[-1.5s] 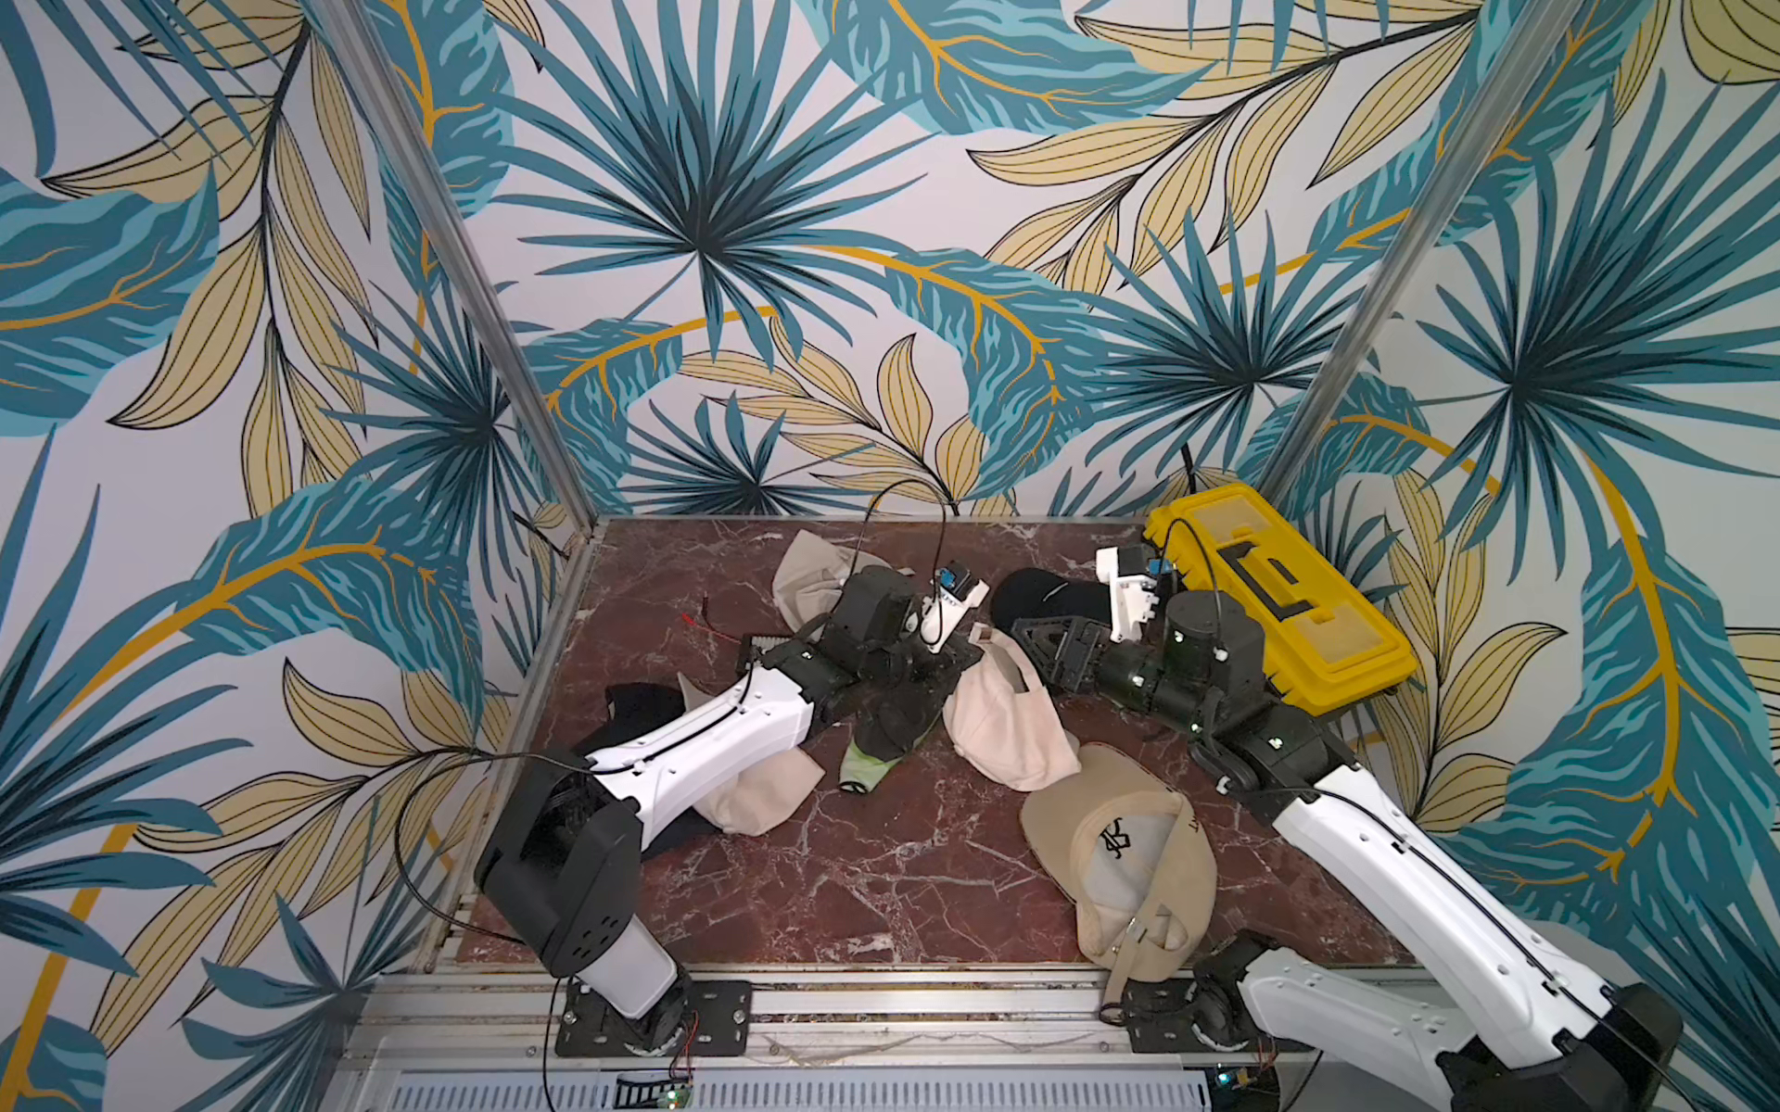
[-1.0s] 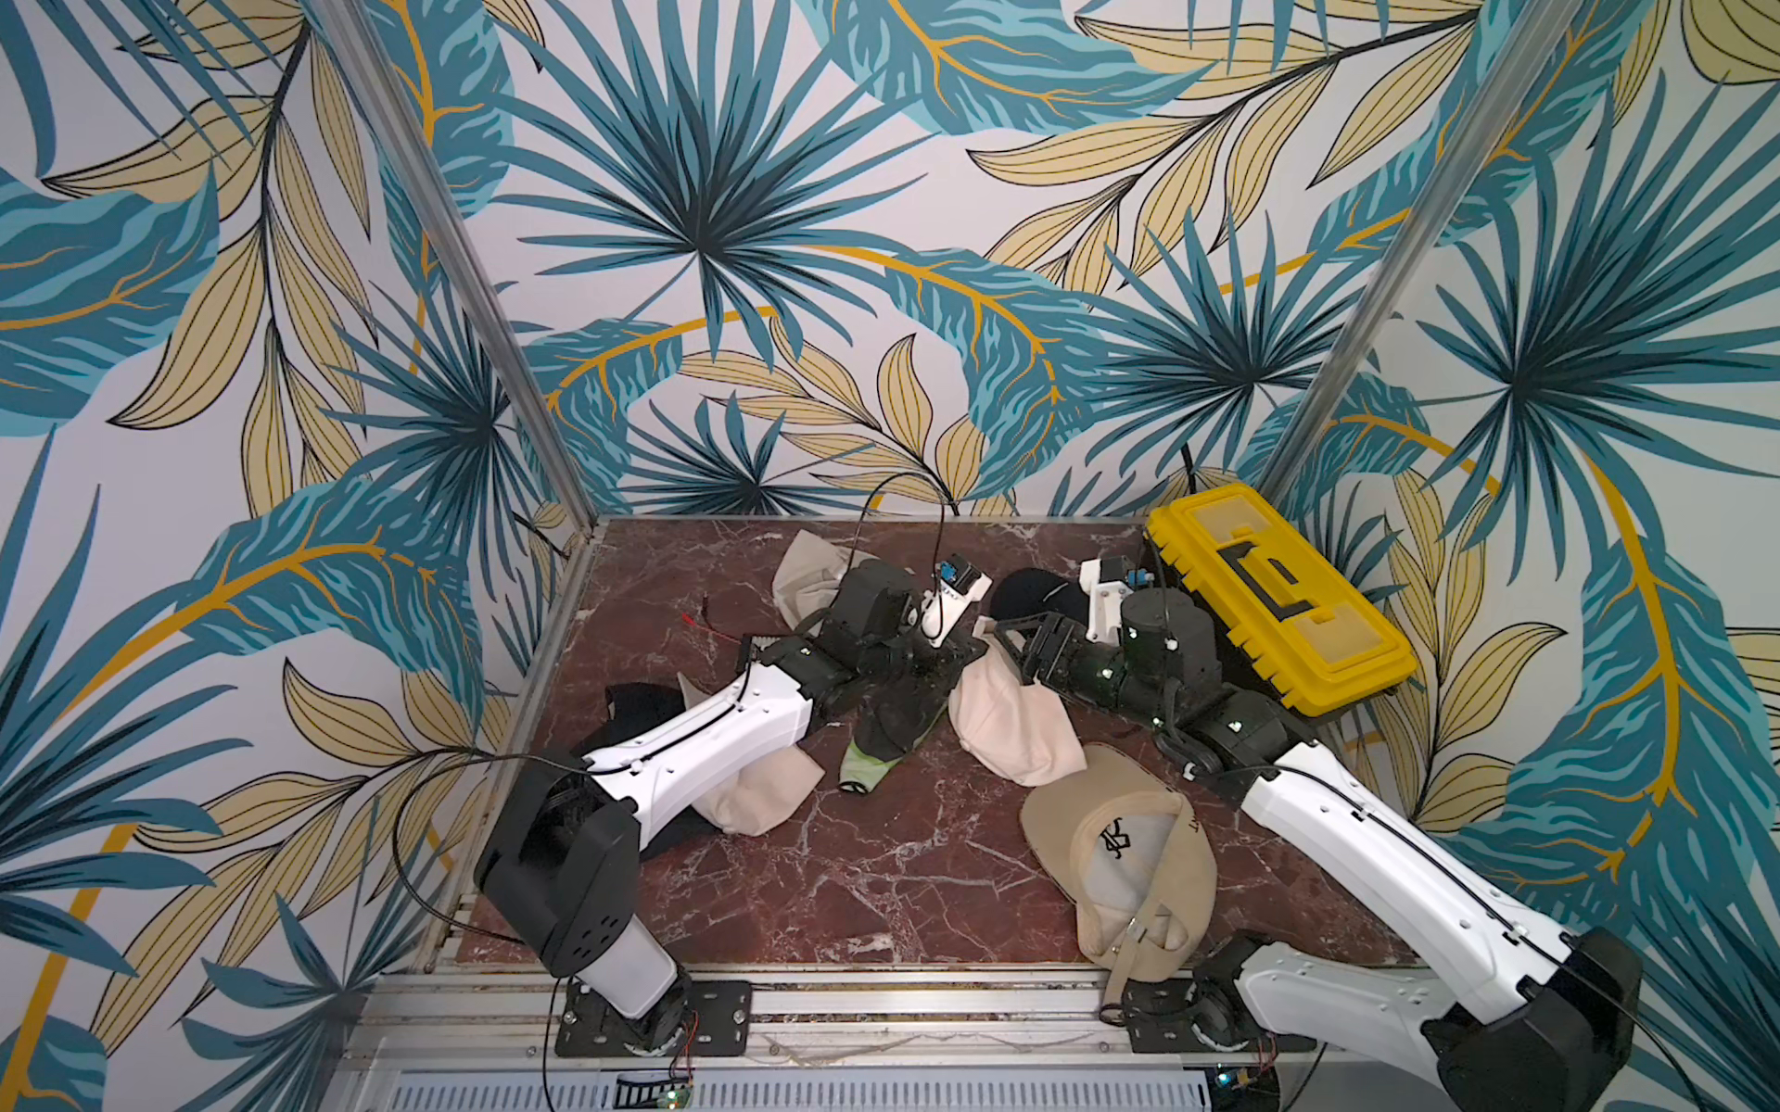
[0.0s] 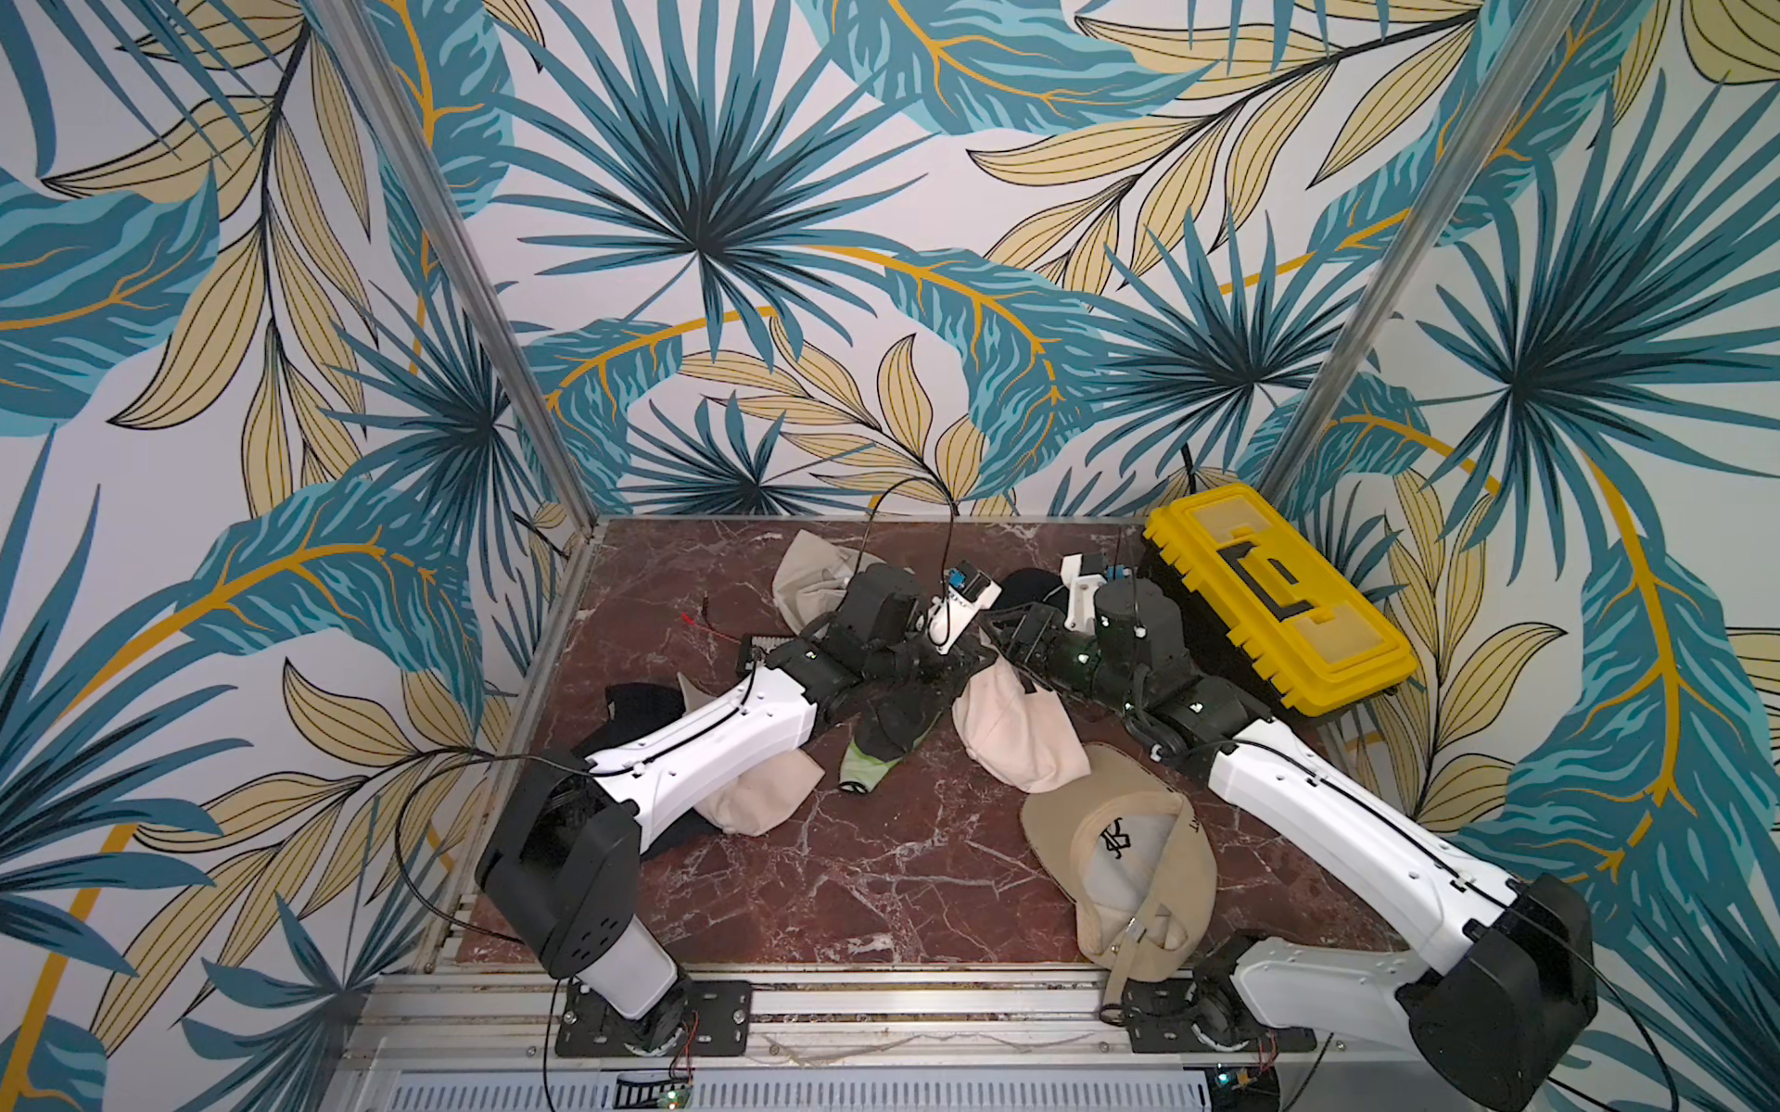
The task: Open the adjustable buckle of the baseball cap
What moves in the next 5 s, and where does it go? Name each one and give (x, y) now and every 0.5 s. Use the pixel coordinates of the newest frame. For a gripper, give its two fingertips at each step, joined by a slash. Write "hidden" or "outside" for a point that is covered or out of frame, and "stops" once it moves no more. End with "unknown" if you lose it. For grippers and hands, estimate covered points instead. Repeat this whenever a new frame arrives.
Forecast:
pale pink baseball cap: (1015, 714) (1021, 716) (1027, 718) (1027, 718) (993, 701) (959, 684) (950, 679) (963, 685) (976, 691) stops
robot's left gripper: (994, 657)/(995, 658) (997, 658)/(998, 659) (998, 660)/(999, 661) (1006, 652)/(1007, 653) (996, 650)/(998, 651) (940, 632)/(942, 633) (923, 633)/(924, 634) (950, 636)/(951, 637) (957, 638)/(957, 639) stops

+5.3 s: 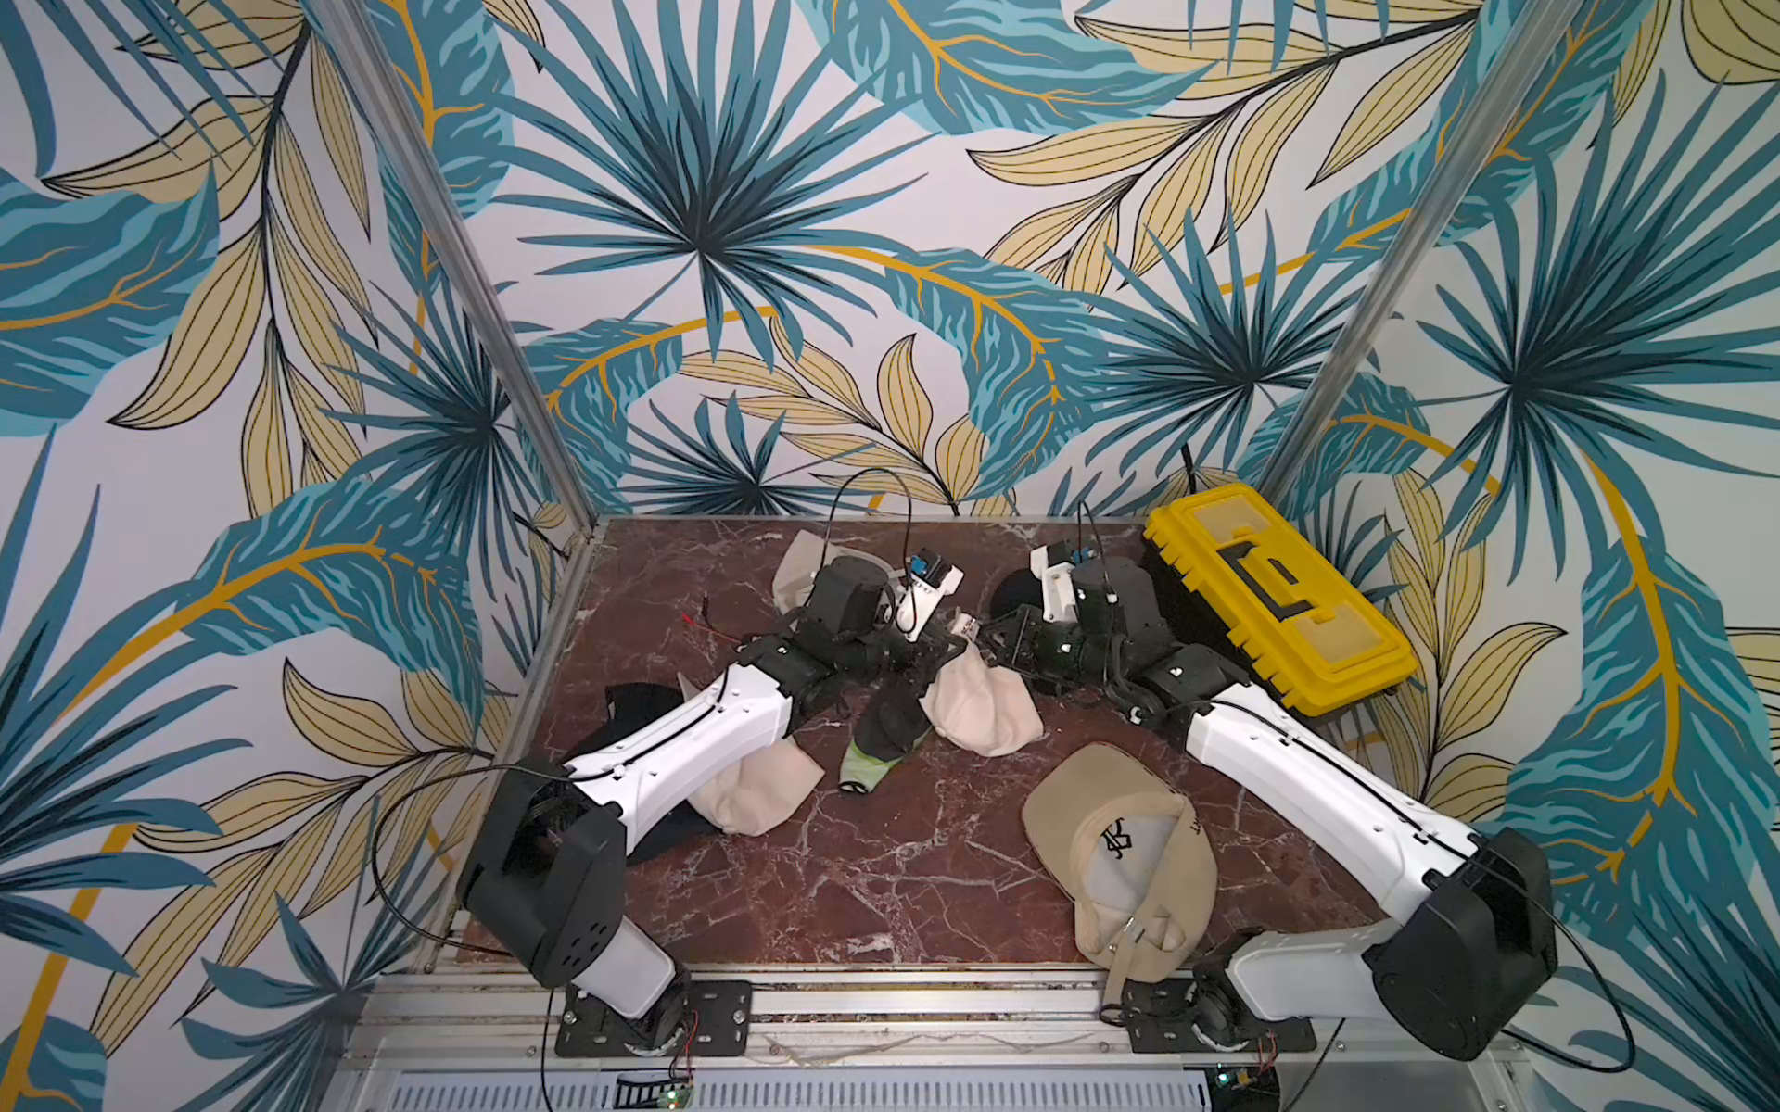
pale pink baseball cap: (982, 692) (982, 692) (978, 709) (967, 739) (965, 745) (965, 743) (962, 739) (970, 730) (962, 661) (869, 530) (742, 511)
robot's left gripper: (964, 645)/(965, 646) (962, 644)/(963, 645) (971, 653)/(971, 654) (962, 675)/(962, 676) (963, 677)/(963, 679) (958, 670)/(959, 672) (964, 670)/(964, 672) (975, 665)/(975, 667) (958, 595)/(959, 596) (855, 451)/(856, 452) (693, 421)/(695, 421)
robot's right gripper: (980, 631)/(982, 632) (994, 630)/(1013, 636) (1007, 675)/(1027, 663) (995, 685)/(1012, 656) (987, 670)/(988, 670) (997, 665)/(997, 665) (984, 658)/(984, 658) (967, 667)/(967, 667) (1029, 649)/(1072, 645) stops

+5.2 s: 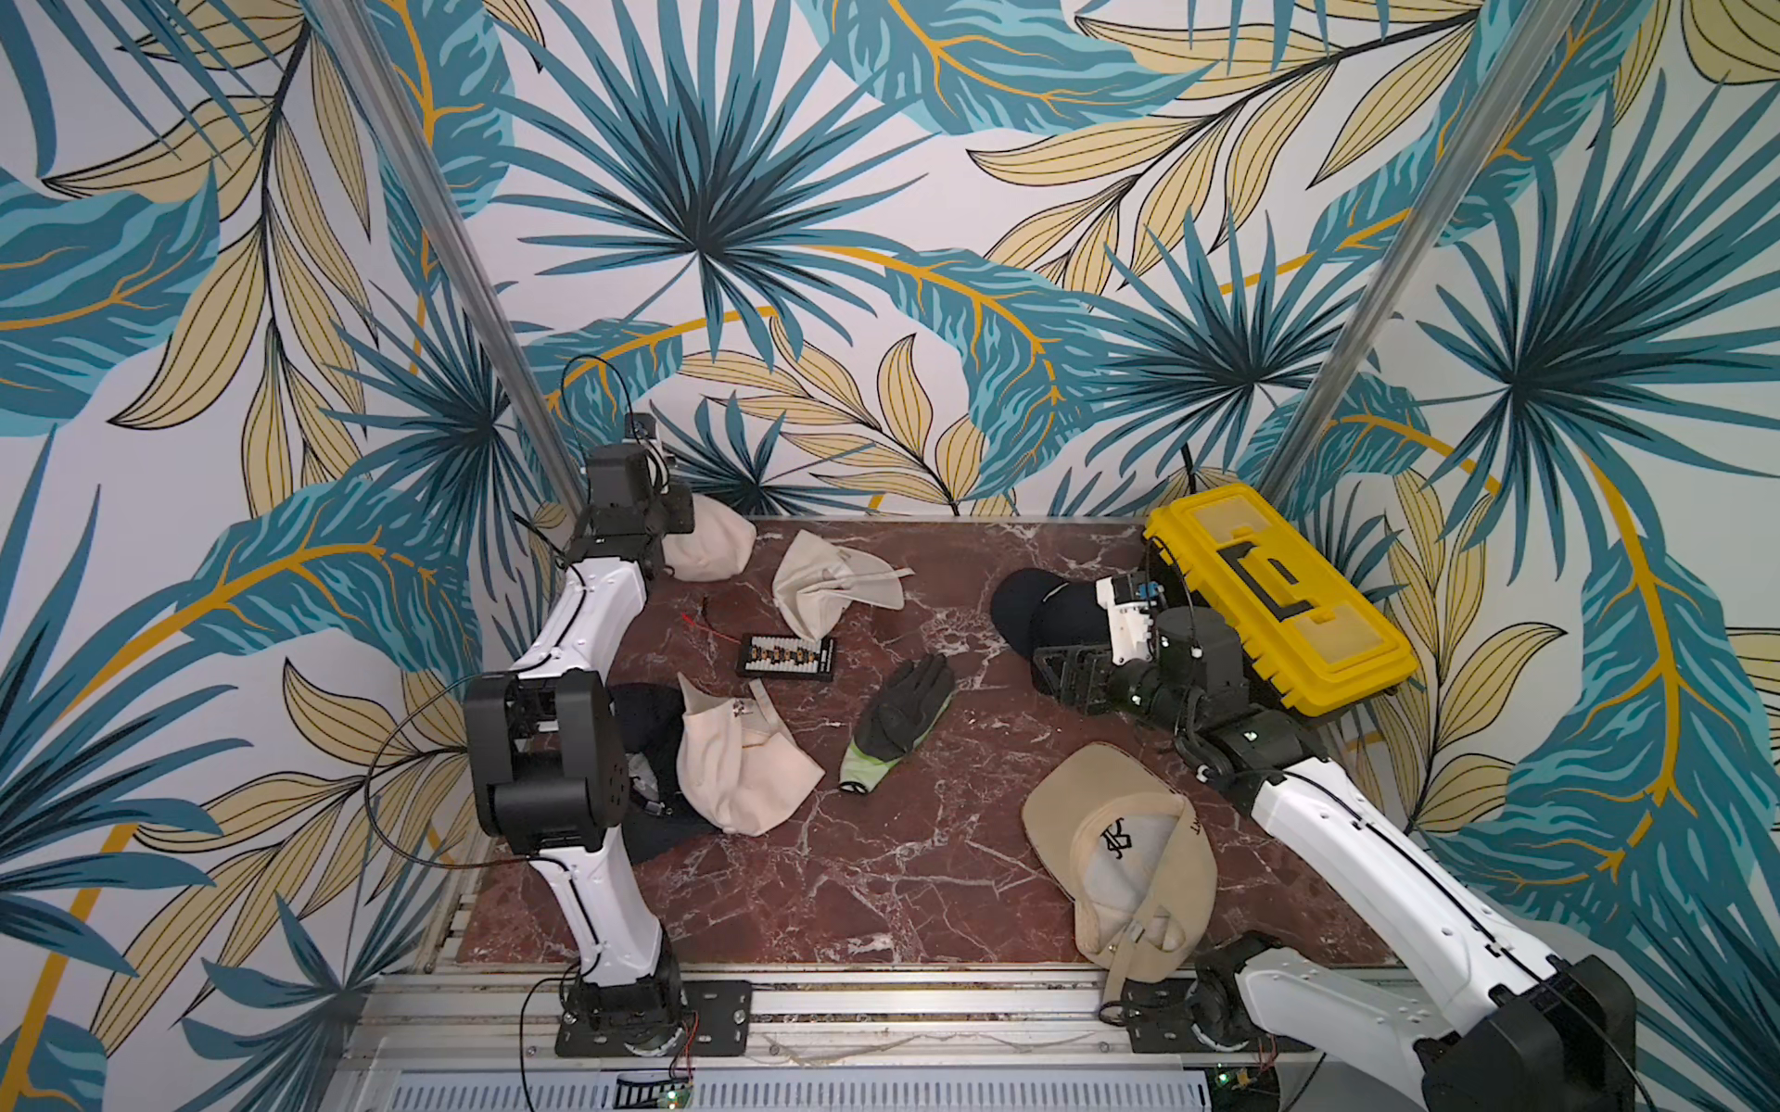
pale pink baseball cap: (695, 537) (658, 586) (641, 606) stops
navy baseball cap: (1062, 625) (1062, 625) (1062, 625) (1062, 625) (1060, 625) (1093, 614) (1095, 605) (1096, 597) stops
robot's left gripper: (663, 483)/(669, 483) (659, 523)/(727, 521) (800, 511)/(866, 528) (886, 556)/(943, 577) (902, 580)/(956, 602) (910, 592)/(961, 629) (957, 605)/(995, 670) (967, 596)/(1006, 664) (1024, 585)/(1066, 649) (1061, 581)/(1114, 637) (1075, 601)/(1076, 603)
robot's right gripper: (1037, 654)/(1079, 651) (1062, 652)/(1119, 660) (1116, 637)/(1173, 665) (1098, 614)/(1144, 642) (1098, 617)/(1111, 624) (1102, 580)/(1103, 580) (1125, 561)/(1126, 561) (1137, 545)/(1137, 545) (1134, 548)/(1134, 549) (1127, 551)/(1127, 551) (1115, 549)/(1123, 562)

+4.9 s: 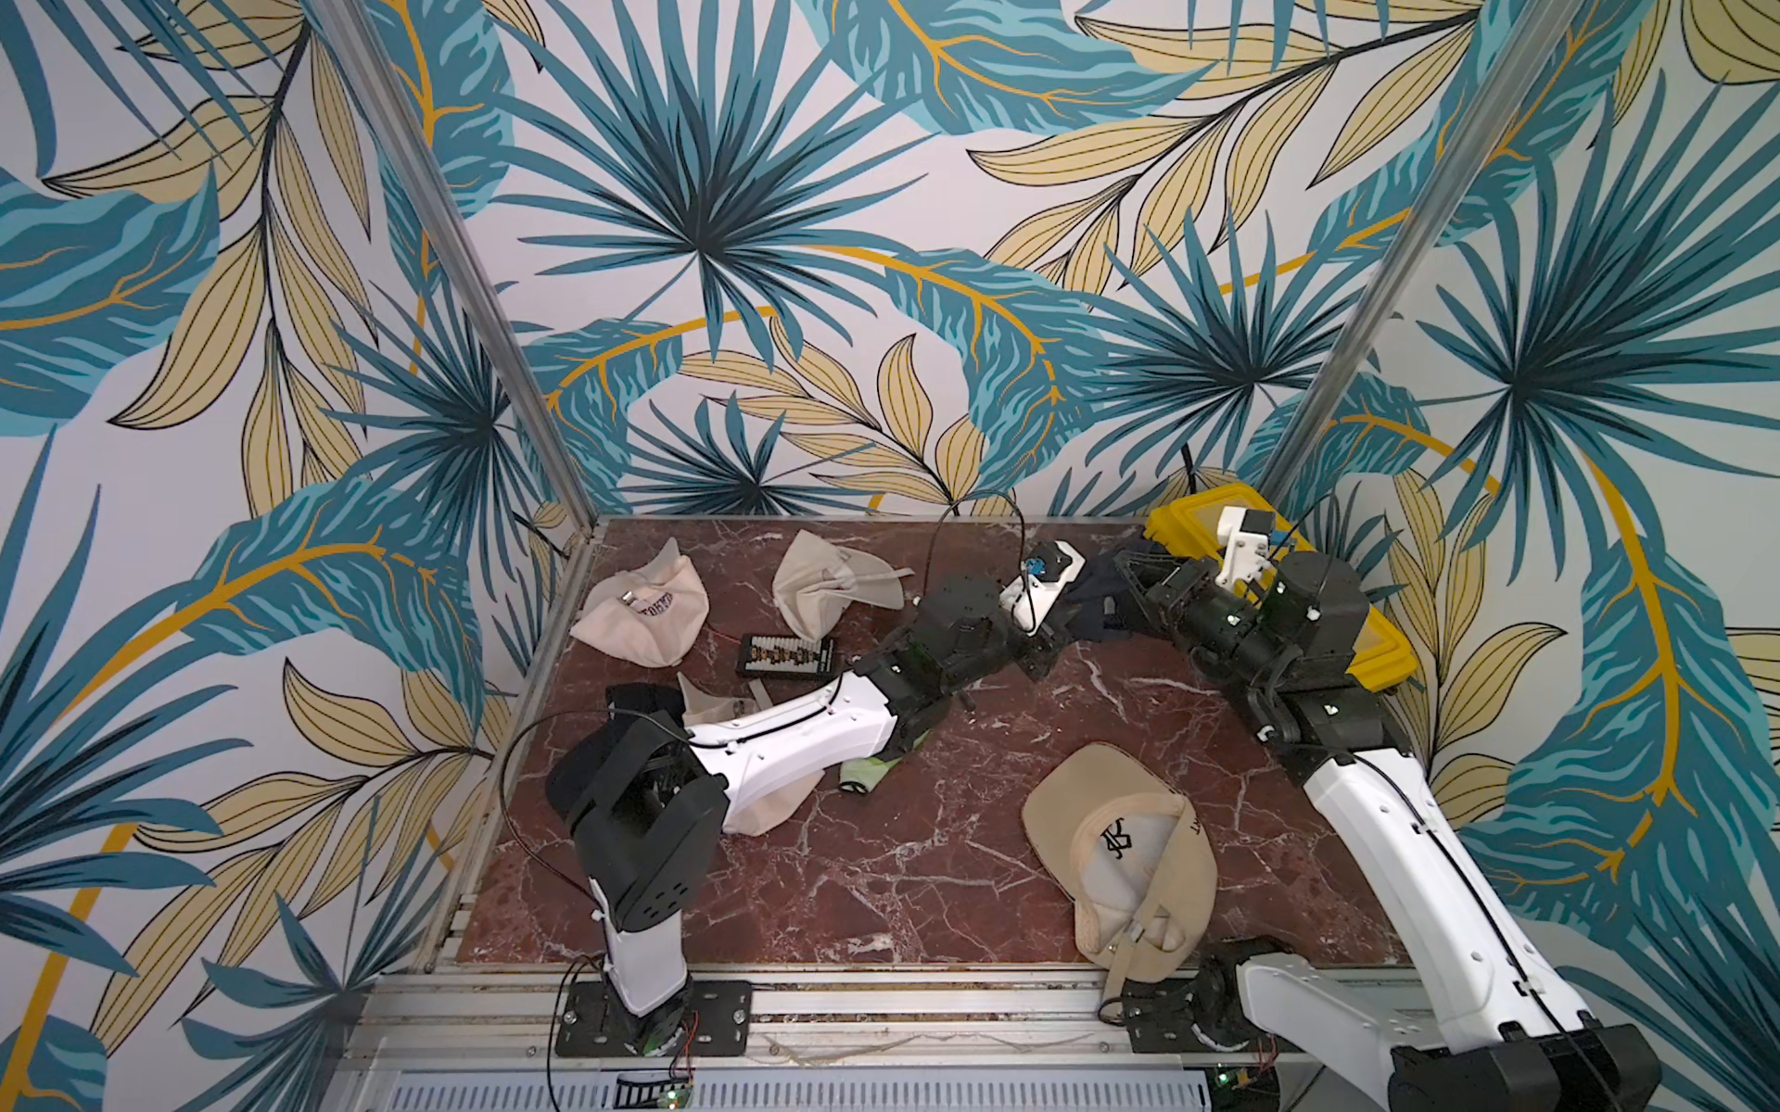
navy baseball cap: (1096, 592) (1040, 592) (1029, 603) (1033, 607) (1038, 608) (1046, 606) (1037, 641) (1025, 672) (1017, 698) (1021, 725) (982, 653)
robot's left gripper: (1079, 598)/(1080, 599) (990, 591)/(991, 592) (976, 602)/(978, 602) (986, 609)/(987, 610) (994, 620)/(995, 620) (967, 609)/(1015, 649) (967, 593)/(1006, 670) (970, 602)/(999, 678) (982, 608)/(1008, 684) (1001, 657)/(1001, 659) (977, 608)/(979, 610)
robot's right gripper: (1118, 556)/(1119, 557) (1091, 577)/(1117, 585) (1058, 635)/(1074, 654) (1068, 616)/(1084, 635) (1076, 596)/(1080, 600) (1081, 572)/(1082, 572) (1058, 598)/(1059, 598) (1046, 638)/(1047, 637) (1016, 660)/(1016, 659) (1000, 659)/(1005, 653) (1014, 680)/(1043, 671)

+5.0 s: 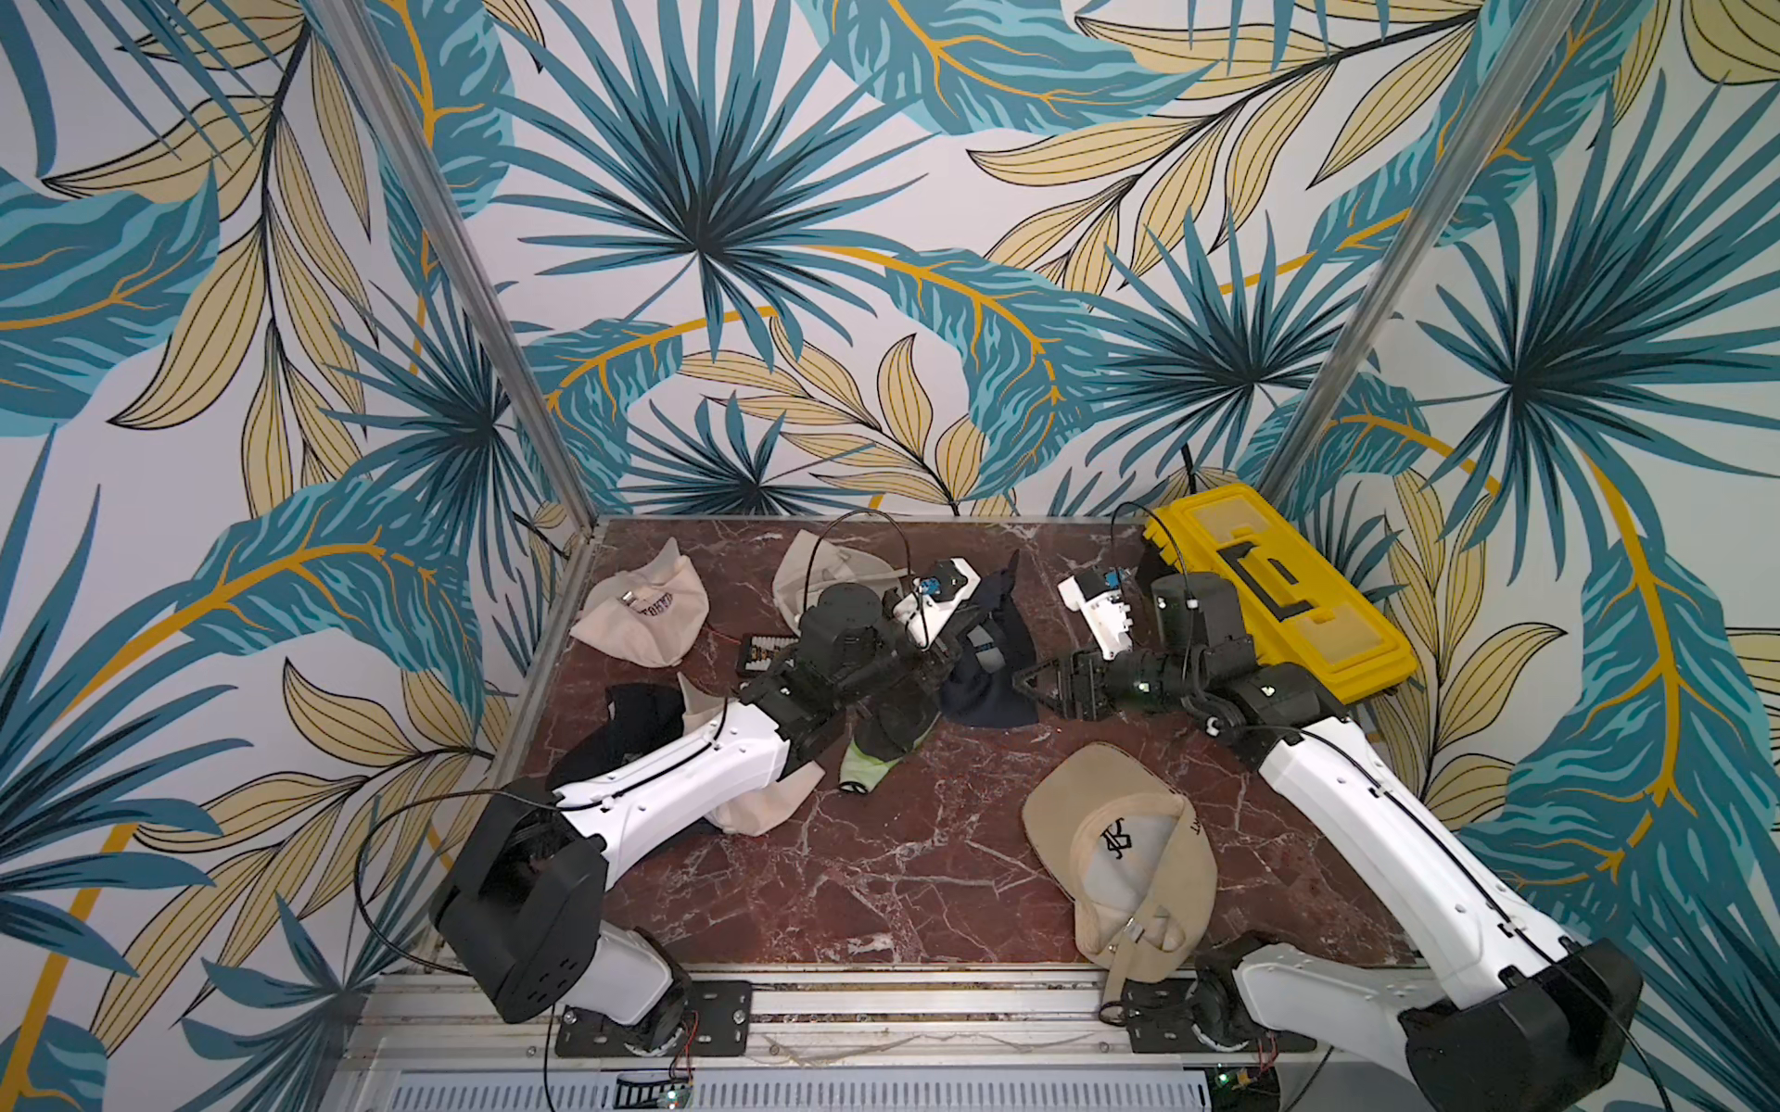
navy baseball cap: (982, 653) (990, 667) (1001, 684) (1012, 701) (1016, 716) (1010, 725) (1003, 734) (1002, 735) (1010, 722) (1017, 704) (1007, 681)
robot's left gripper: (977, 608)/(979, 610) (986, 617)/(988, 618) (985, 615)/(986, 616) (963, 594)/(985, 616) (960, 592)/(1000, 648) (954, 626)/(987, 686) (964, 671)/(981, 724) (972, 692)/(974, 698) (975, 684)/(980, 699) (976, 660)/(977, 662) (967, 639)/(968, 641)
robot's right gripper: (1014, 680)/(1043, 671) (1009, 647)/(1028, 643) (1006, 645)/(1007, 645) (1022, 634)/(1023, 634) (1027, 643)/(1028, 643) (1026, 670)/(1026, 669) (1023, 681)/(1023, 679) (1034, 667)/(1035, 666) (1040, 651)/(1040, 650) (1068, 625)/(1069, 625) (1053, 660)/(1075, 627)

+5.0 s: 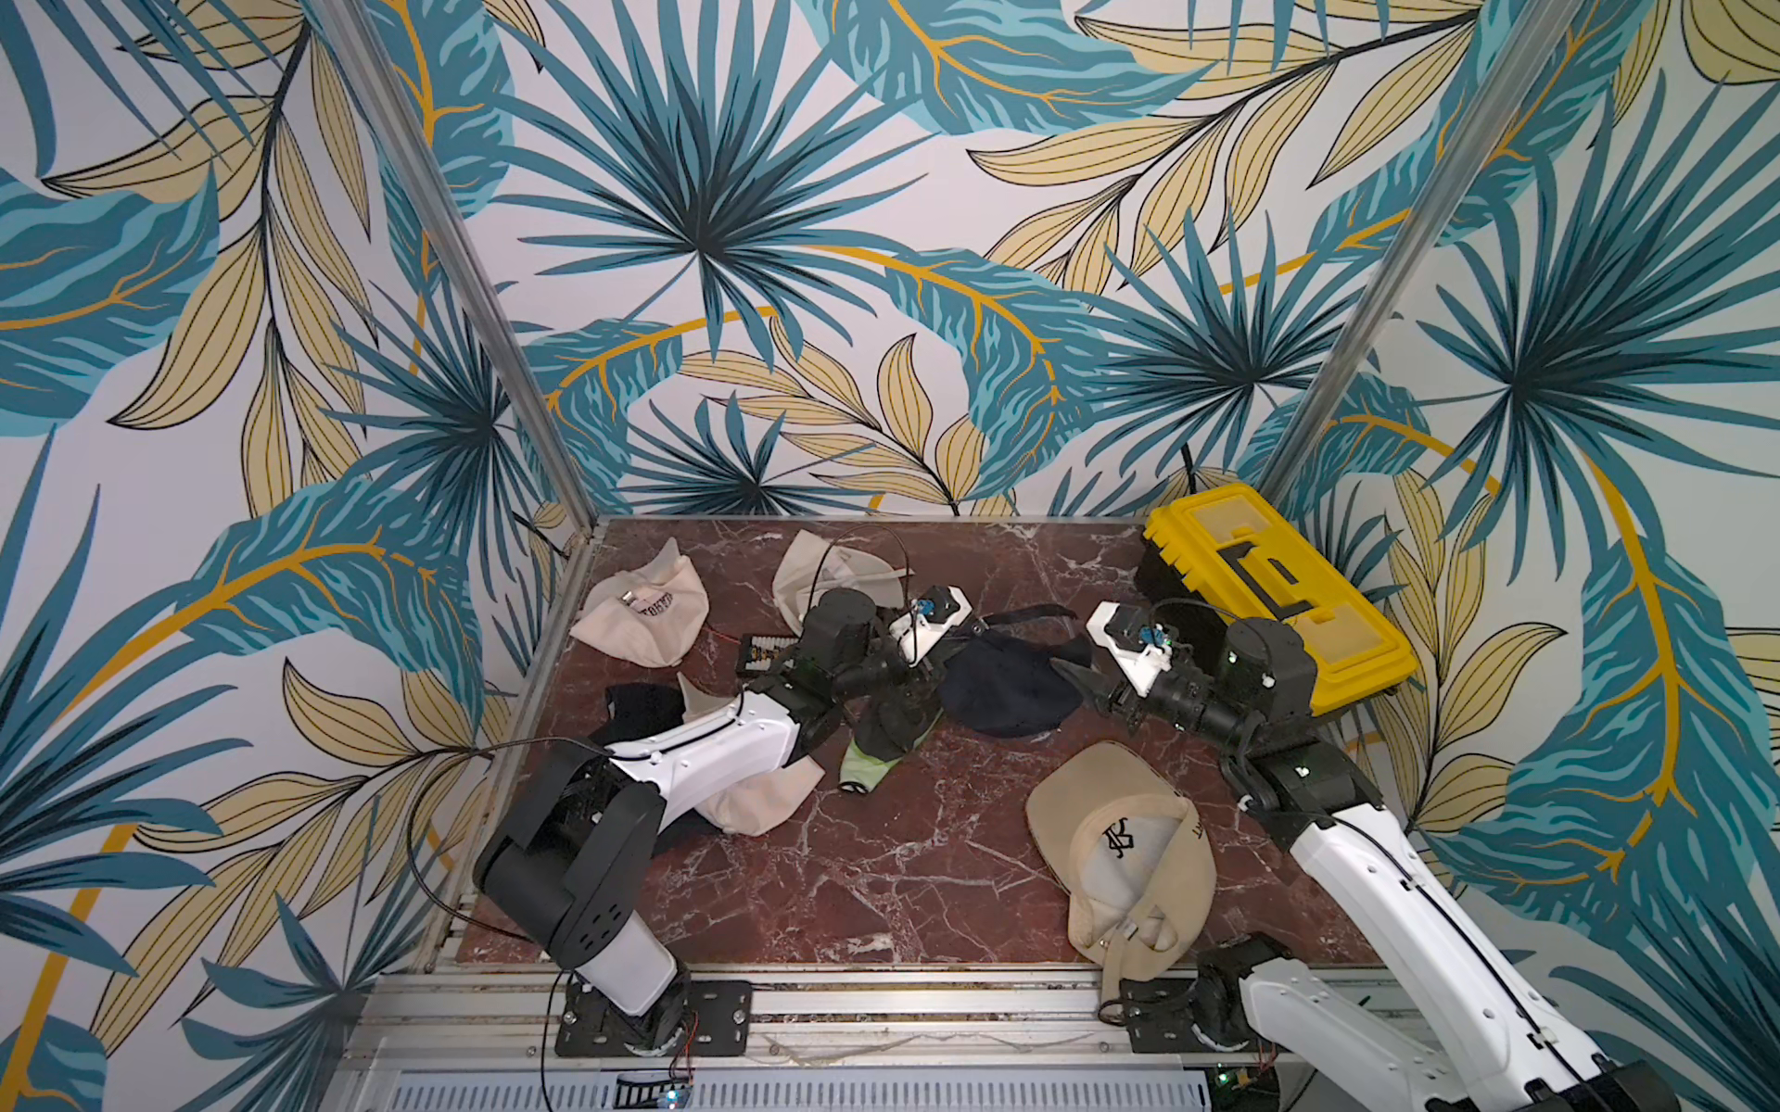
navy baseball cap: (1007, 681) (1023, 684) (1029, 689) (1031, 689) (1030, 685) (1034, 682) (1033, 686) (1032, 687) (1046, 689) (1032, 653) (1018, 581)
robot's left gripper: (967, 639)/(968, 641) (988, 639)/(988, 641) (998, 647)/(998, 649) (1000, 649)/(1001, 651) (999, 648)/(1000, 650) (1009, 627)/(1011, 628) (1014, 641)/(1015, 642) (1015, 640)/(1016, 642) (1037, 656)/(1038, 657) (1006, 600)/(1006, 601) (1010, 534)/(1011, 535)
robot's right gripper: (1053, 660)/(1075, 627) (1059, 639)/(1088, 605) (1046, 654)/(1072, 624) (1036, 664)/(1054, 638) (1037, 656)/(1038, 655) (1055, 649)/(1055, 648) (1043, 671)/(1057, 658) (1054, 668)/(1055, 667) (1037, 667)/(1038, 666) (1086, 670)/(1087, 669) (1106, 620)/(1166, 609)

